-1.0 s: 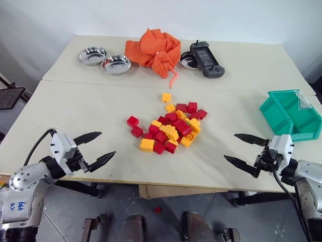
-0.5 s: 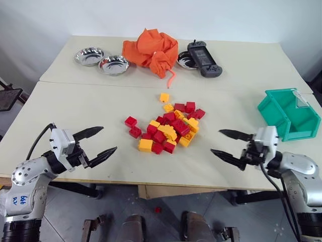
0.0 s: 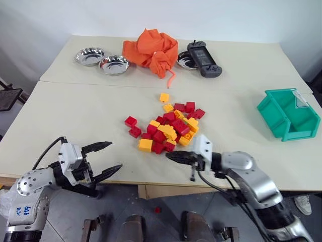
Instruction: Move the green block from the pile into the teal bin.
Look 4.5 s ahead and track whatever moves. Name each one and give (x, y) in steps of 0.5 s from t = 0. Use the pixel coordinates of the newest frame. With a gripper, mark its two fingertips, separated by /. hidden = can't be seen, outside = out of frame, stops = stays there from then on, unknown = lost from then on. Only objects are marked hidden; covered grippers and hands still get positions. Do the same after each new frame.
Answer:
green block: hidden hidden (199, 106) (202, 108) (200, 107) (203, 107) (198, 105) (193, 108) (257, 81) (302, 103)
long yellow block: (168, 132) (177, 116) (185, 113) (189, 113) (187, 113) (190, 113) (185, 114) (183, 122) stops
curved red block: (180, 127) hidden (210, 91) (214, 93) (212, 93) (215, 93) (208, 92) (209, 92) (216, 93) (213, 93)
curved yellow block: (191, 125) hidden (195, 122) (212, 130) (212, 131) (215, 133) (210, 131) (210, 131) (216, 132) (213, 131)
small yellow block: (179, 114) (181, 107) (181, 98) (184, 99) (182, 98) (185, 98) (180, 98) (181, 98) (186, 98) (183, 98)
small red block: (170, 117) (165, 105) (158, 103) (162, 103) (159, 102) (162, 102) (157, 103) (158, 103) (163, 102) (160, 102)
small red block: (161, 120) (165, 114) (164, 118) (167, 118) (165, 118) (168, 118) (163, 118) (164, 118) stops
small red block: (180, 107) (182, 103) (182, 94) (185, 94) (183, 94) (186, 94) (180, 93) (181, 93) (187, 94) (184, 93)
small red block: (190, 107) (192, 106) (192, 102) (195, 102) (192, 101) (196, 102) (190, 101) (191, 101) (196, 102) (193, 101)
small red block: (199, 113) (204, 110) (207, 106) (211, 106) (208, 106) (211, 106) (206, 105) hidden (212, 106) (209, 105)
small red block: (193, 116) (205, 116) hidden (210, 116) (207, 116) (210, 116) (204, 116) (205, 116) (211, 116) (208, 116)
small red block: (168, 124) hidden (179, 105) (182, 106) (180, 105) (183, 105) (177, 105) (179, 105) (184, 106) (181, 105)
left gripper: (113, 143)/(123, 165) (108, 137)/(121, 157) (126, 132)/(136, 155) (130, 125)/(140, 148) (128, 123)/(139, 145) (133, 124)/(142, 147) (135, 124)/(144, 147) (136, 120)/(145, 144) (159, 117)/(168, 143) (180, 112)/(185, 138)
right gripper: (166, 154)/(166, 156) (168, 118)/(169, 119) (186, 112)/(187, 114) (226, 131)/(226, 133) (252, 131)/(240, 143) (214, 100)/(199, 110) (204, 98)/(191, 107) (198, 102)/(189, 112) (264, 81)/(248, 87) (302, 102)/(291, 106)

